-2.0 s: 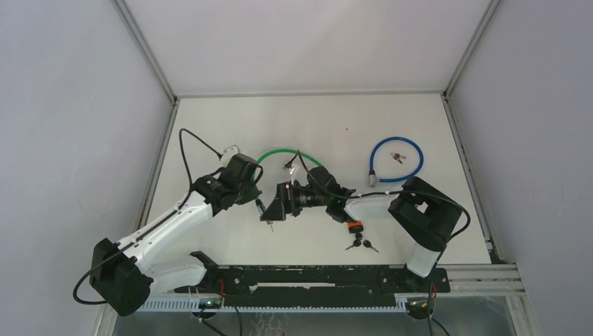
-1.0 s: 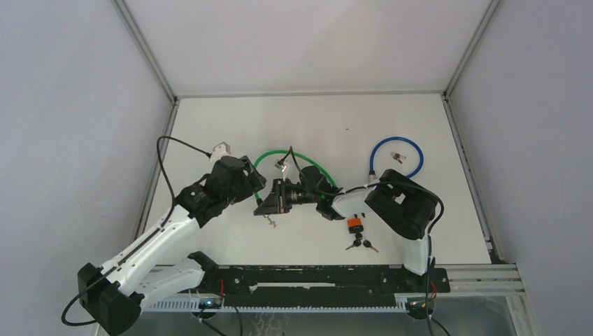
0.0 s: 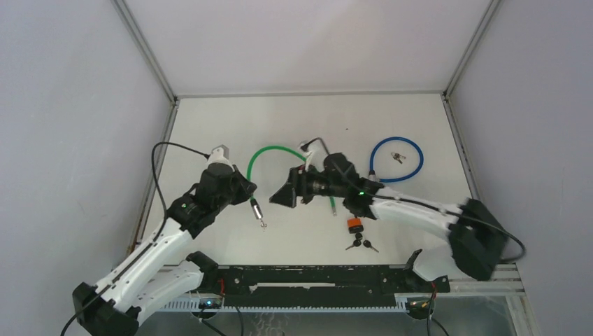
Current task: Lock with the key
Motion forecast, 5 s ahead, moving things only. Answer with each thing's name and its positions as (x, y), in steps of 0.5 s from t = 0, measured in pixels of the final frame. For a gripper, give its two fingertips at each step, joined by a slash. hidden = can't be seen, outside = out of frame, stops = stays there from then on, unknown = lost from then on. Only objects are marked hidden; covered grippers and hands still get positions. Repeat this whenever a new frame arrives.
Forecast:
green cable lock: (288, 178) (266, 164) (274, 169) (276, 171) (274, 171) (277, 163) (276, 152) (271, 150) (268, 153) stops
small silver keys: (263, 224) (253, 214) (256, 218) (256, 220) (255, 221) (258, 219) (265, 213) (268, 210) (269, 212) stops
robot's left gripper: (253, 186)/(253, 186) (243, 170)/(243, 170) (247, 171)/(248, 171) (248, 173)/(249, 173) (246, 174)/(246, 174) (245, 174)/(245, 174) (252, 168)/(252, 168) (251, 169)/(251, 169) (254, 172)/(254, 172) (253, 175)/(253, 175) (255, 177)/(255, 177)
robot's right gripper: (271, 198)/(283, 192) (326, 186)/(344, 186) (304, 196)/(320, 193) (293, 189)/(304, 189) (298, 197)/(309, 198) (303, 190)/(303, 190) (296, 170)/(296, 170) (288, 172)/(288, 172) (278, 174)/(278, 174) (278, 182)/(278, 182) (275, 179)/(275, 179)

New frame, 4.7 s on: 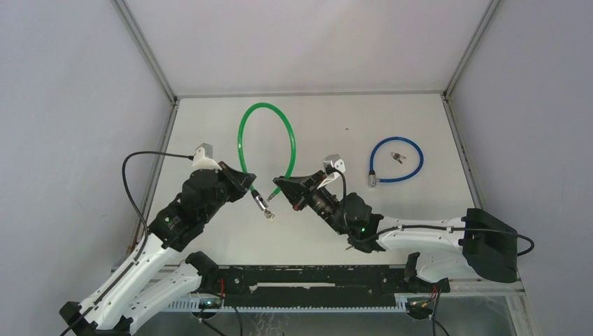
green cable lock: (266, 155) (266, 155) (266, 157) (264, 161) (261, 168) (260, 169) (274, 165) (284, 163) (282, 161) stops
robot's right gripper: (277, 179)/(277, 179) (274, 180)/(274, 180) (273, 180)/(273, 180) (270, 185)/(270, 185) (261, 199)/(261, 199) (260, 197)/(260, 197) (263, 197)/(268, 192) (262, 210)/(280, 192) (277, 210)/(295, 195) (286, 208)/(298, 195) (282, 218)/(283, 212)

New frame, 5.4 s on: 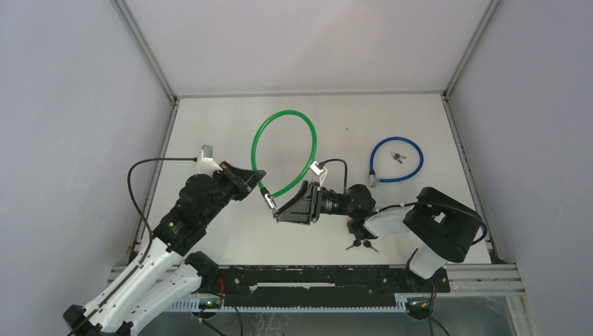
green cable lock: (283, 156) (282, 156) (281, 157) (276, 154) (277, 155) (276, 156) (273, 156) (267, 151) (266, 159) (273, 159) (275, 160)
small silver keys: (276, 214) (277, 219) (275, 218) (272, 214) (277, 210) (276, 212) (283, 217) (302, 220) (323, 204) stops
robot's left gripper: (263, 172)/(263, 172) (261, 171)/(261, 171) (261, 172)/(261, 172) (258, 169)/(258, 169) (258, 172)/(258, 172) (257, 173)/(257, 173) (253, 172)/(253, 172) (249, 167)/(249, 167) (249, 167)/(249, 167) (256, 164)/(256, 164) (252, 172)/(260, 166)
robot's right gripper: (277, 215)/(275, 211) (272, 213)/(272, 213) (271, 213)/(271, 213) (271, 209)/(271, 209) (276, 208)/(276, 208) (275, 211)/(275, 211) (279, 221)/(279, 221) (307, 221)/(307, 221) (325, 207)/(325, 207) stops

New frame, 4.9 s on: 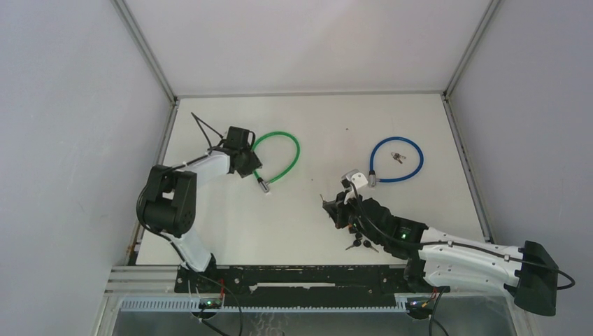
small silver keys: (324, 202) (311, 187) (274, 158) (270, 165) stops
orange padlock: (356, 222) (356, 222) (356, 222) (356, 222) (356, 222) hidden (334, 219) (316, 220) (313, 221) (314, 223) (310, 213)
black-headed keys: (361, 242) (361, 242) (361, 242) (361, 242) (361, 242) (361, 242) (350, 241) (332, 238) (333, 239) (333, 238) (330, 231)
robot's left gripper: (252, 171)/(260, 166) (242, 163)/(256, 154) (221, 174)/(240, 161) (220, 192)/(241, 180) (250, 196)/(274, 192) (262, 198)/(286, 197) (261, 196)/(286, 195) (275, 191)/(296, 197) (292, 197)/(304, 214) (304, 216)/(306, 220) (305, 207)/(305, 207)
robot's right gripper: (326, 204)/(326, 204) (311, 186)/(311, 186) (273, 157)/(273, 157) (274, 156)/(285, 156) (348, 204)/(363, 205) (346, 227)/(367, 227) (344, 226)/(354, 224) (318, 226)/(325, 219) (318, 231)/(318, 225) (319, 230)/(319, 225) (312, 223)/(317, 214)

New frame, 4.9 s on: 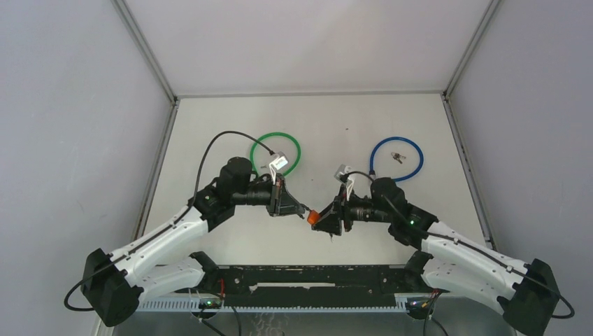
orange padlock: (310, 214) (311, 200) (314, 189) (315, 178) (313, 177) (313, 177) (312, 176) (312, 175) (312, 175) (313, 178) (314, 184)
black-headed keys: (330, 231) hidden (334, 201) (333, 190) hidden hidden hidden hidden (334, 193) hidden hidden
robot's left gripper: (305, 210)/(305, 210) (306, 196)/(306, 196) (308, 185)/(308, 185) (307, 173)/(307, 173) (307, 171)/(307, 171) (306, 170)/(306, 170) (305, 170)/(305, 170) (305, 169)/(305, 169) (305, 169)/(305, 169) (304, 169)/(304, 170) (290, 180)/(297, 192)
robot's right gripper: (313, 224)/(317, 216) (325, 197)/(338, 186) (326, 201)/(331, 190) (317, 201)/(320, 186) (316, 190)/(318, 177) (311, 187)/(312, 178) (312, 186)/(313, 178) (312, 185)/(313, 176) (311, 182)/(312, 174) (311, 180)/(311, 176) (318, 181)/(318, 177)

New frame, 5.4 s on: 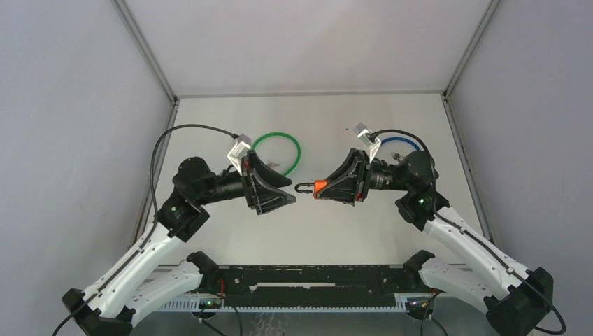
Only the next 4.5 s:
orange padlock: (315, 188) (311, 191) (309, 193) (308, 193) (307, 193) (302, 191) (300, 186) (313, 174) stops
black-headed keys: hidden (340, 202) (338, 203) (337, 203) (335, 202) (322, 209) (310, 214) (326, 199) (335, 196) (340, 201)
robot's left gripper: (292, 182)/(295, 197) (297, 187)/(299, 200) (297, 192)/(298, 197) (299, 193)/(299, 193) (300, 194)/(300, 194) (302, 190)/(302, 190) (304, 179)/(304, 179) (304, 177)/(309, 186) (310, 172)/(314, 176) (312, 174)/(312, 174)
robot's right gripper: (316, 193)/(315, 188) (309, 197)/(309, 194) (309, 197)/(309, 193) (308, 197)/(308, 193) (306, 198)/(306, 194) (301, 195)/(301, 192) (291, 202)/(291, 199) (312, 181)/(315, 179) (310, 190)/(311, 187) (311, 189)/(312, 187)

